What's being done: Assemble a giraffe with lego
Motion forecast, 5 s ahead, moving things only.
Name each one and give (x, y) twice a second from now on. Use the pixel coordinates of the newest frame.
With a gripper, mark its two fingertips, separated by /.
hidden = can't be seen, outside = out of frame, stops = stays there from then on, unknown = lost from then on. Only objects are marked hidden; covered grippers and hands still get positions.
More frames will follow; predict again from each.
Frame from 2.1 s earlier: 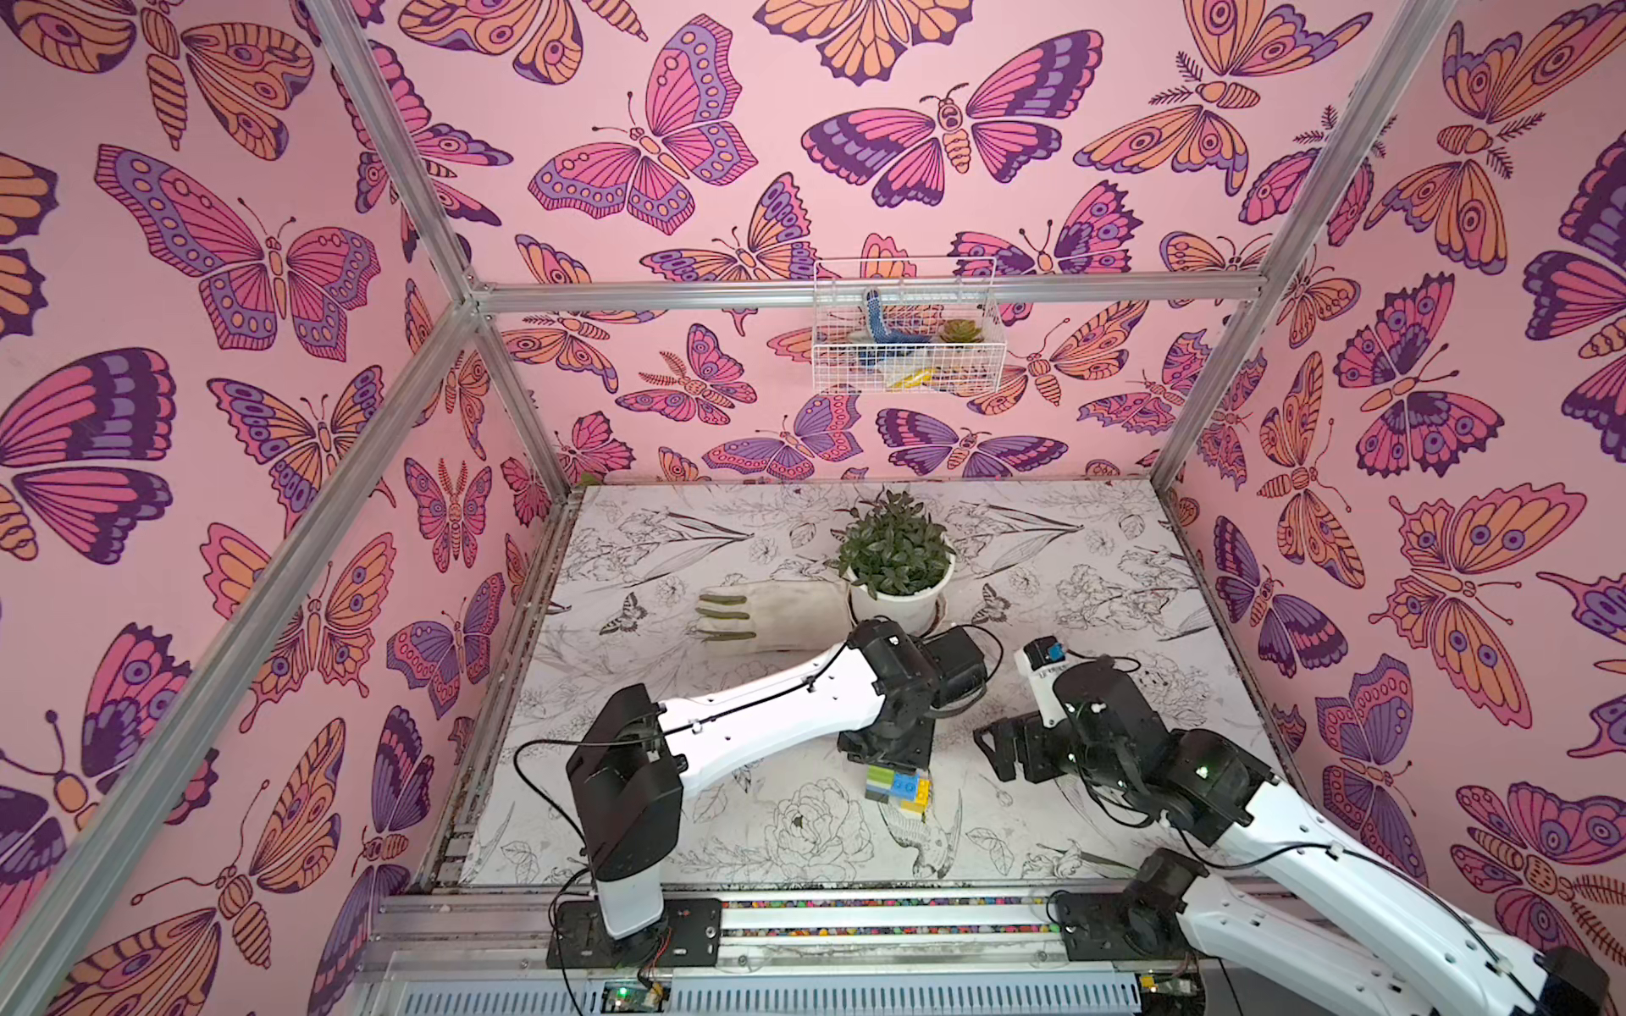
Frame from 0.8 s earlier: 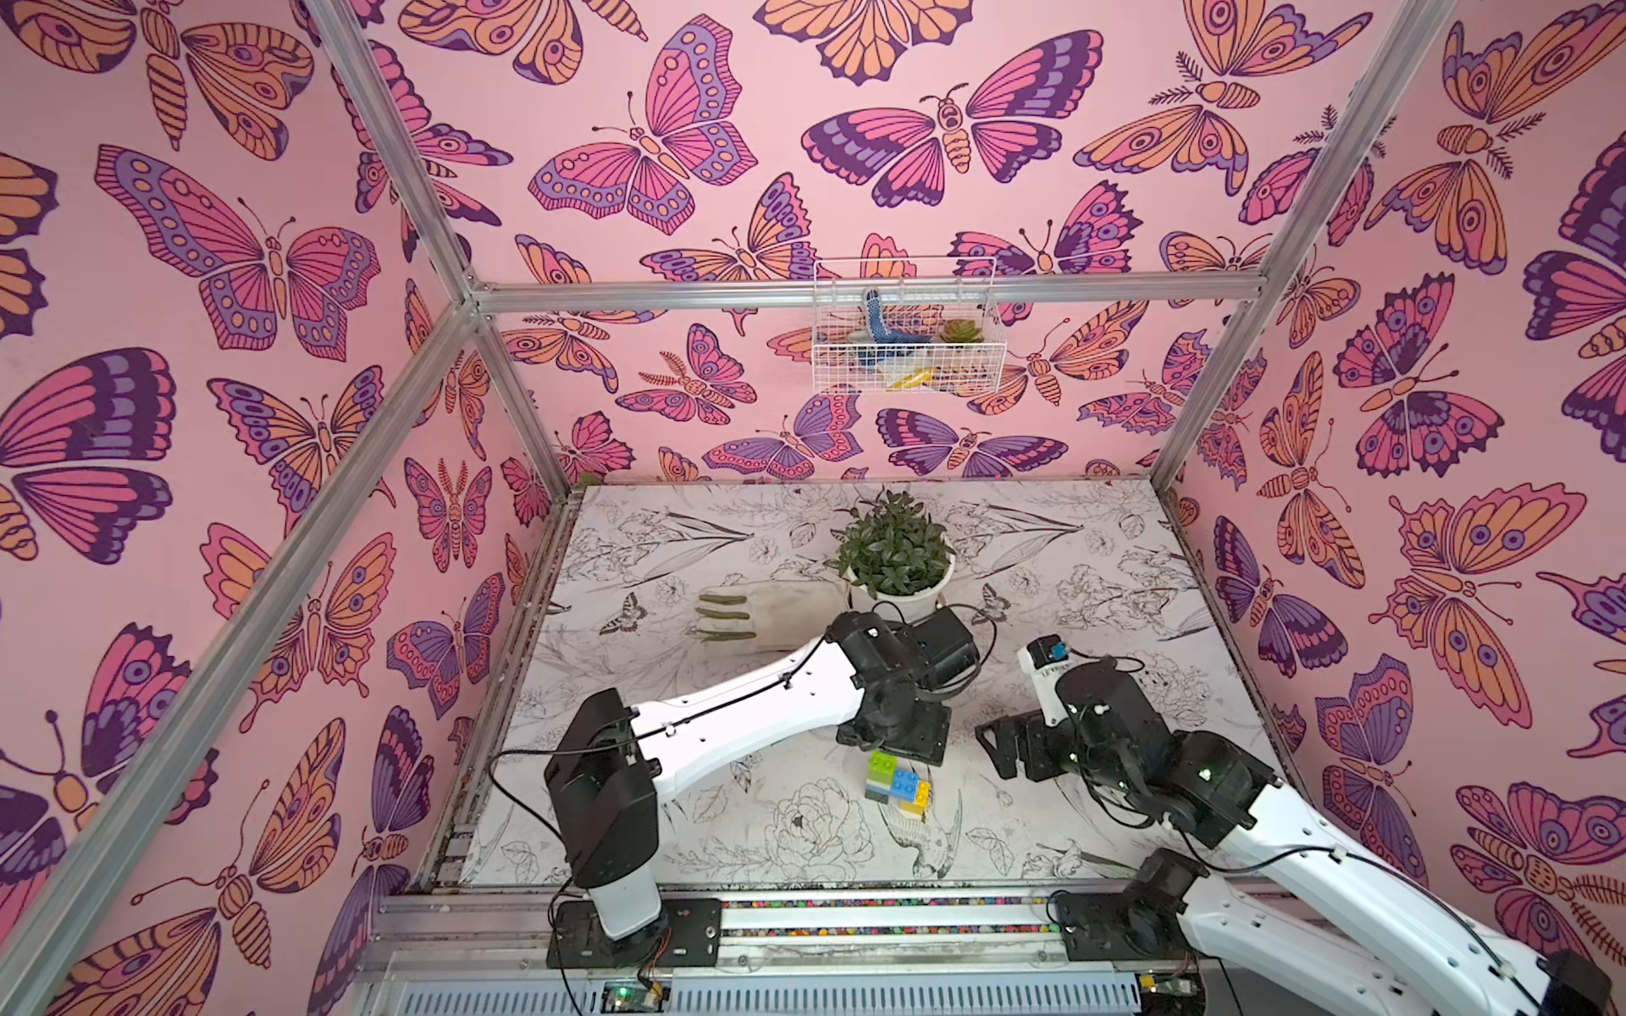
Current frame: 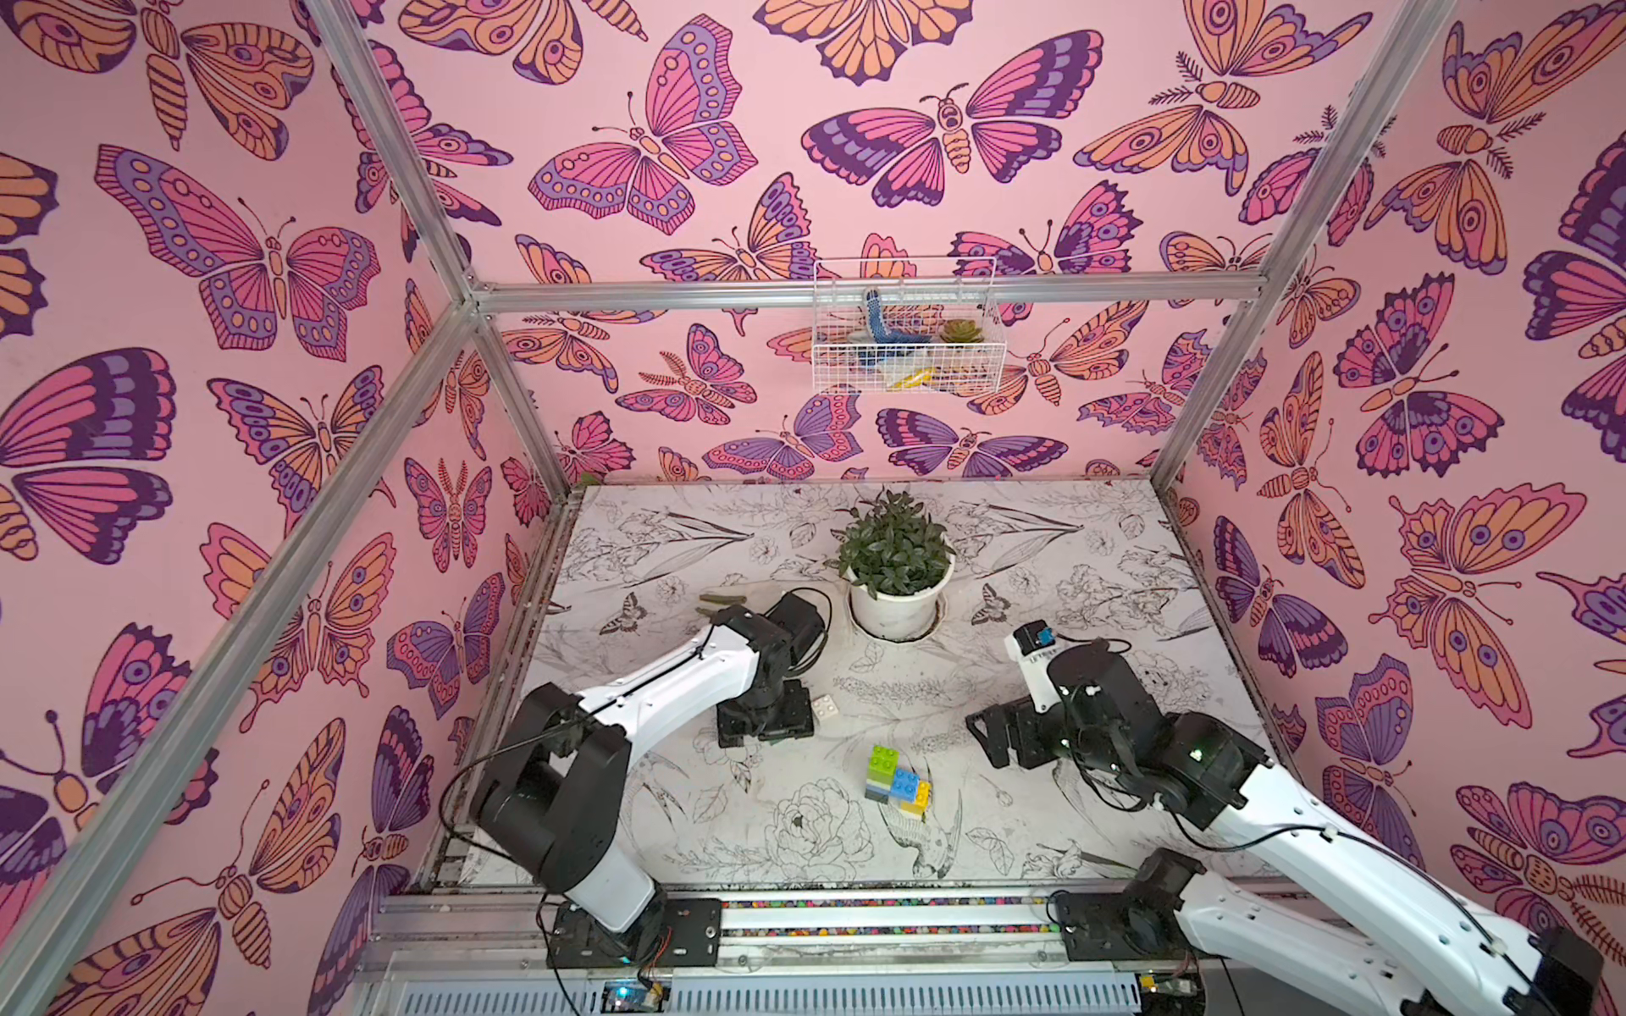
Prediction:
dark green lego brick: hidden (772, 714) (772, 714) (772, 714) (772, 718) hidden hidden hidden (854, 742) (890, 792) (918, 814)
robot's left gripper: (744, 742)/(797, 735) (742, 743)/(790, 741) (742, 724)/(790, 723) (758, 702)/(804, 711) (761, 714)/(796, 724) (757, 732)/(788, 741) (765, 726)/(790, 733) (770, 719)/(791, 727) (827, 731)/(844, 746) (862, 811)/(874, 835) (894, 831)/(905, 858)
robot's right gripper: (969, 720)/(1030, 703) (970, 720)/(1030, 702) (974, 718)/(1034, 699) (975, 719)/(1035, 701) (977, 720)/(1037, 702) (976, 719)/(1036, 702) (977, 717)/(1037, 700) (970, 726)/(1025, 701) (971, 757)/(981, 678) (974, 829)/(951, 738) (950, 821)/(929, 744)

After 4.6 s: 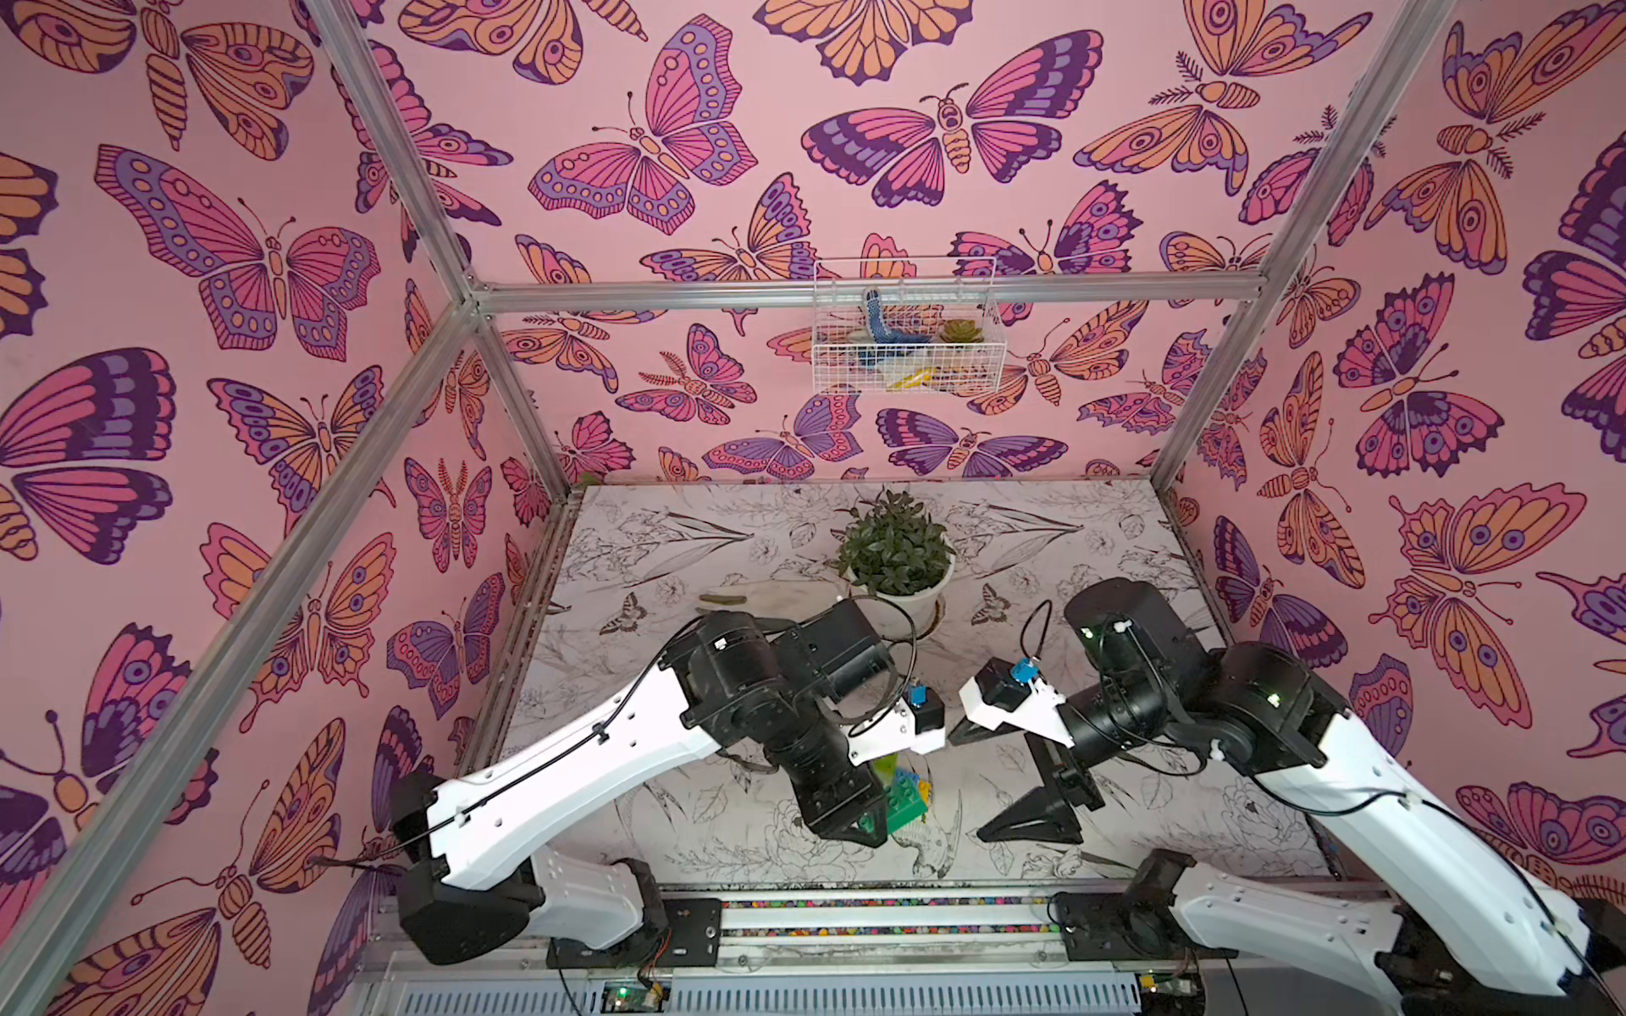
dark green lego brick: (899, 805) (923, 816) (923, 830) (918, 825) (923, 812) (931, 805) (941, 801) (943, 796) (943, 791) (937, 782) (913, 758)
robot's left gripper: (869, 817)/(880, 843) (898, 831)/(909, 858) (893, 839)/(904, 866) (881, 835)/(892, 863) (891, 824)/(902, 852) (905, 815)/(916, 842) (922, 814)/(932, 840) (925, 810)/(936, 836) (926, 806)/(938, 831) (920, 795)/(932, 820) (860, 750)/(883, 781)
robot's right gripper: (973, 831)/(948, 741) (947, 815)/(926, 740) (942, 824)/(917, 753) (943, 832)/(916, 759) (959, 788)/(946, 718) (956, 785)/(938, 719) (957, 790)/(934, 726) (958, 788)/(938, 740) (957, 784)/(944, 756) (951, 778)/(941, 753) (931, 747)/(929, 725)

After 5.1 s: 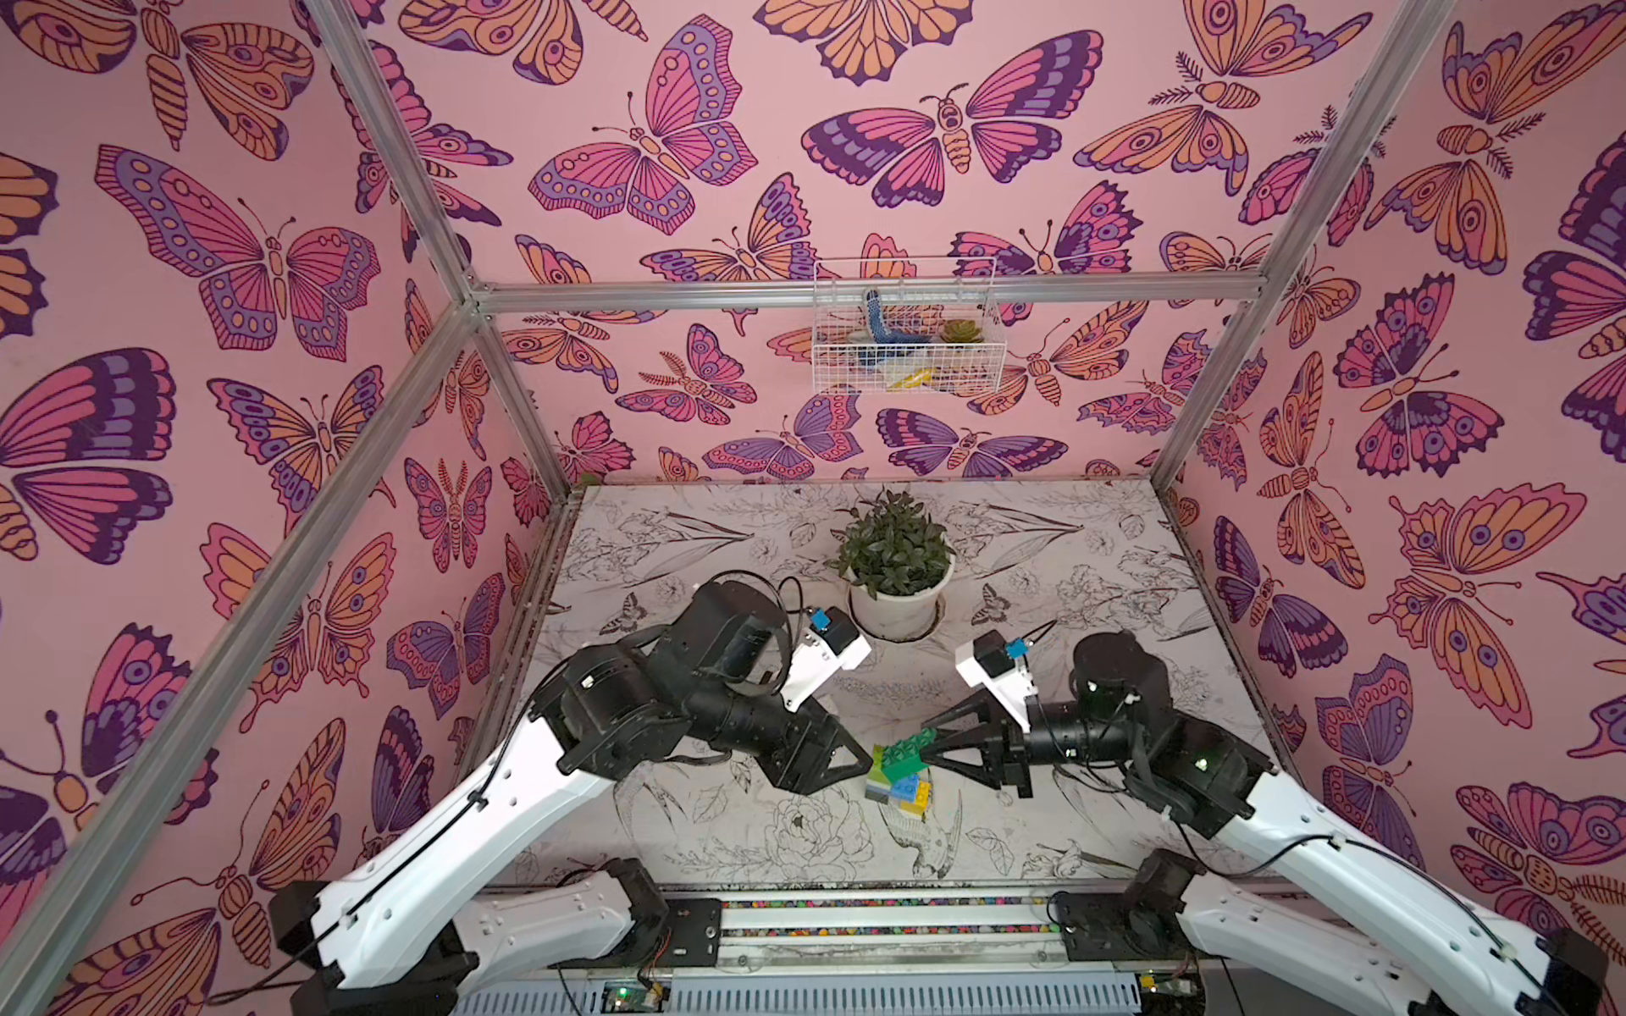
dark green lego brick: (907, 752) (889, 732) (877, 725) (866, 729) (850, 726) (840, 721) (846, 723) (857, 730) (860, 740) (863, 750) (871, 735)
robot's left gripper: (846, 741)/(871, 768) (818, 732)/(860, 716) (831, 743)/(839, 702) (830, 725)/(823, 686) (829, 715)/(820, 684) (830, 709)/(827, 698) (832, 708)/(831, 696) (846, 727)/(851, 719) (842, 753)/(848, 746) (847, 736)/(851, 729) (859, 718)/(864, 711)
robot's right gripper: (919, 749)/(921, 728) (880, 740)/(893, 717) (877, 731)/(889, 707) (866, 732)/(877, 708) (852, 728)/(864, 703) (841, 724)/(852, 699) (857, 742)/(880, 695) (918, 733)/(969, 690) (894, 743)/(951, 714) (895, 749)/(952, 720) (908, 753)/(966, 727)

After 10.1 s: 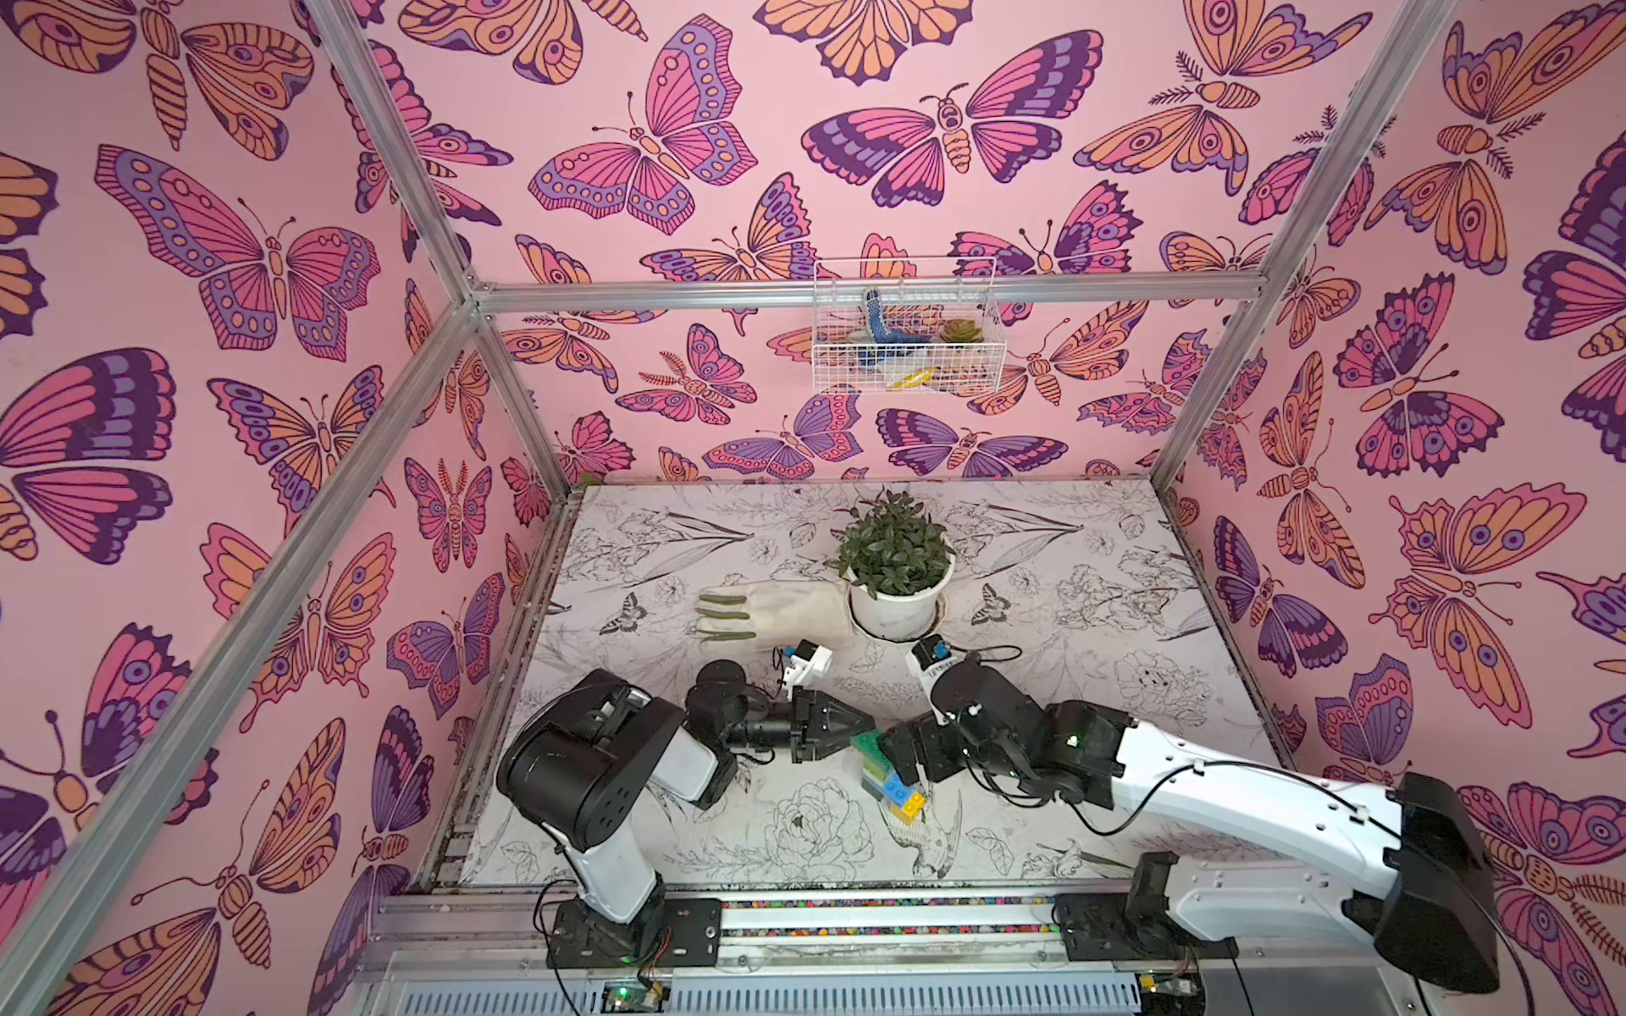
robot's left gripper: (870, 734)/(872, 727) (871, 732)/(873, 724) (868, 732)/(872, 724) (869, 732)/(871, 724) (865, 733)/(870, 721) (861, 733)/(870, 713) (821, 673)/(842, 648) (794, 709)/(834, 690) (800, 706)/(842, 694) (808, 718)/(841, 712) (811, 714)/(837, 709)
robot's right gripper: (879, 741)/(937, 718) (878, 738)/(936, 716) (878, 738)/(935, 718) (875, 734)/(930, 717) (873, 734)/(926, 718) (878, 739)/(930, 722) (891, 744)/(947, 720) (920, 778)/(970, 735) (932, 814)/(982, 763) (943, 798)/(999, 756) (957, 795)/(1014, 757)

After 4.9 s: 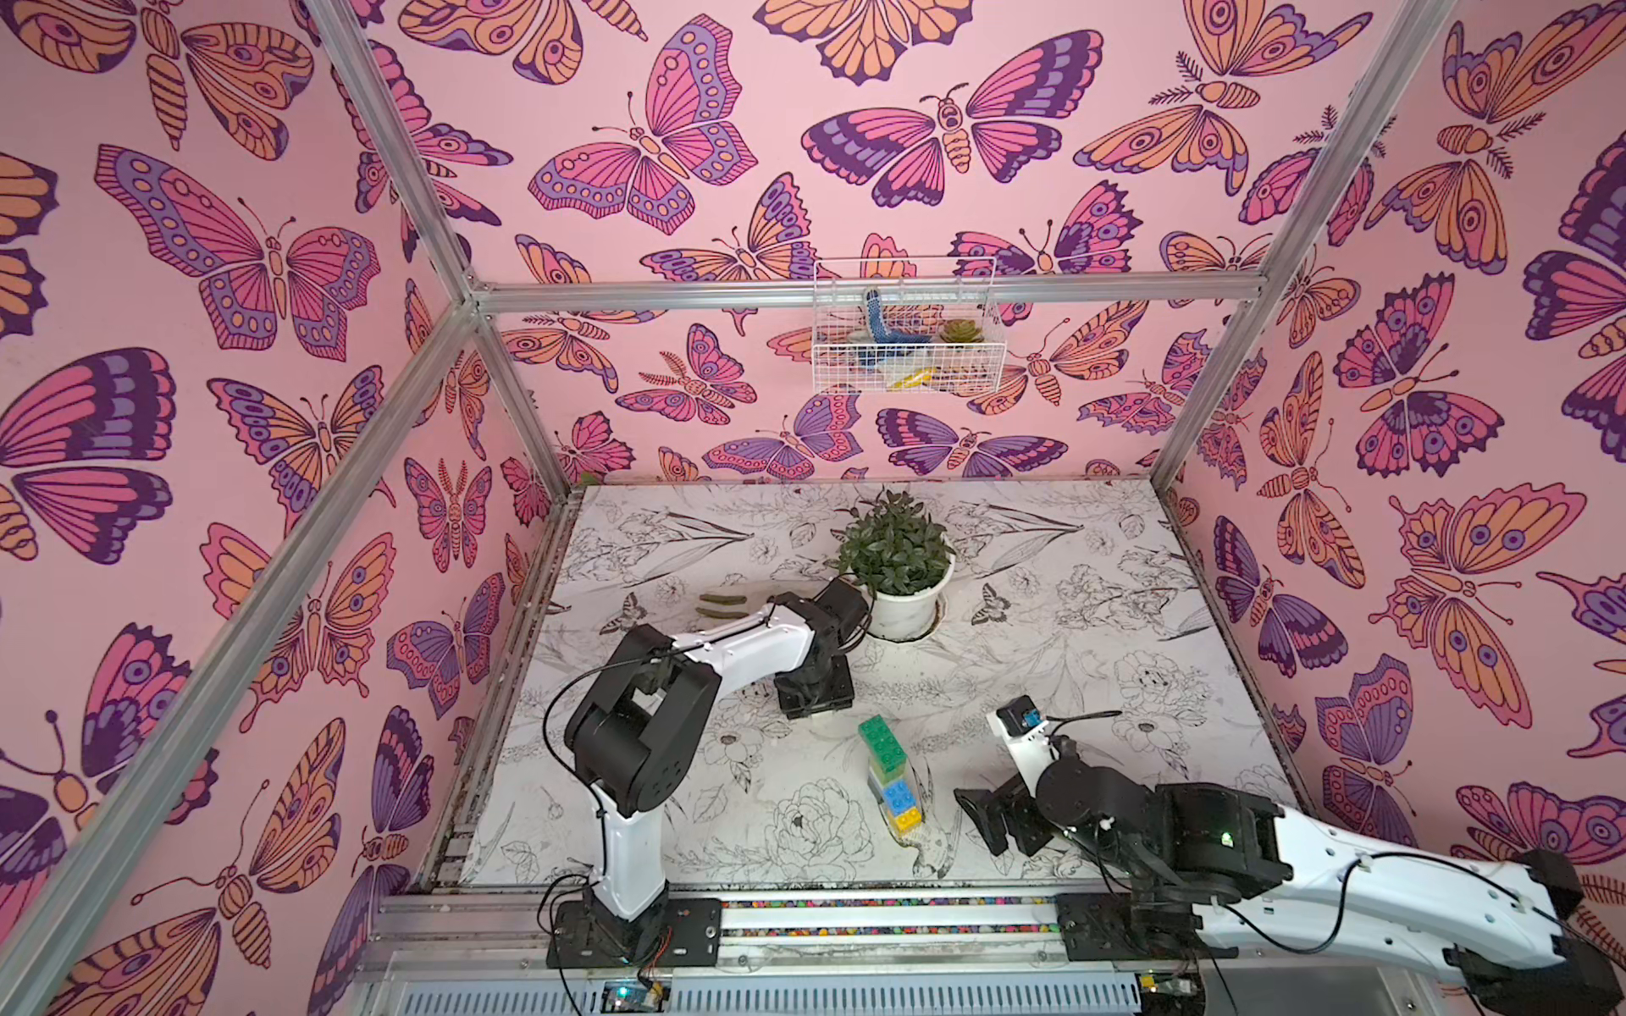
robot's left gripper: (809, 714)/(839, 708) (809, 716)/(831, 711) (846, 749)/(872, 739) (858, 758)/(883, 745) (891, 745)/(914, 731) (884, 752)/(907, 738) stops
robot's right gripper: (955, 795)/(1012, 756) (970, 771)/(1031, 736) (990, 745)/(1054, 716) (1008, 733)/(1072, 702) (1024, 740)/(1088, 708) (1022, 741)/(1086, 706) (1023, 741)/(1086, 706) (1031, 737)/(1095, 703) stops

